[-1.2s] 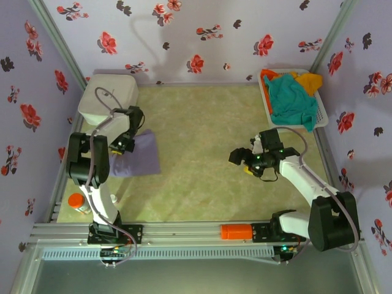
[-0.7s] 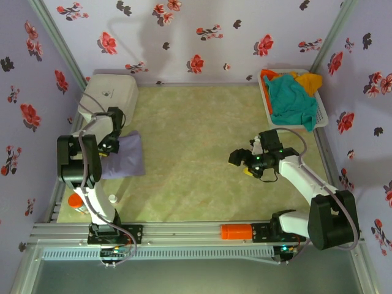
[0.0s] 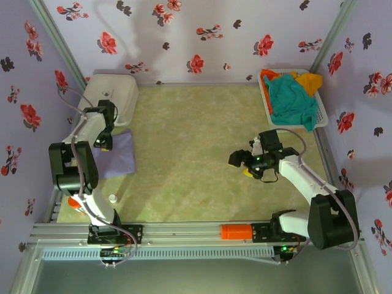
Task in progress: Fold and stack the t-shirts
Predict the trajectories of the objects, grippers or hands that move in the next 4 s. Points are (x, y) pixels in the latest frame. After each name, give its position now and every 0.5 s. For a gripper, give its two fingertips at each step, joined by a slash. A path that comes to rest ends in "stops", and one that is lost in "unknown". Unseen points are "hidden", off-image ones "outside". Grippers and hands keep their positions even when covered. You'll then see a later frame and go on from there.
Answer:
robot's left gripper: (85, 147)/(102, 149) (117, 158)/(131, 158) (121, 162)/(133, 162) (116, 164)/(128, 164) (115, 151)/(134, 150) (109, 141)/(132, 139) (110, 140)/(132, 139) (110, 141)/(131, 140) (107, 135)/(129, 134)
robot's right gripper: (230, 163)/(243, 171) (230, 163)/(243, 172) (230, 165)/(243, 173) (229, 165)/(243, 173) (231, 159)/(245, 167) (250, 130)/(271, 136) (265, 135)/(287, 139) (268, 139)/(289, 144) (270, 136)/(290, 142)

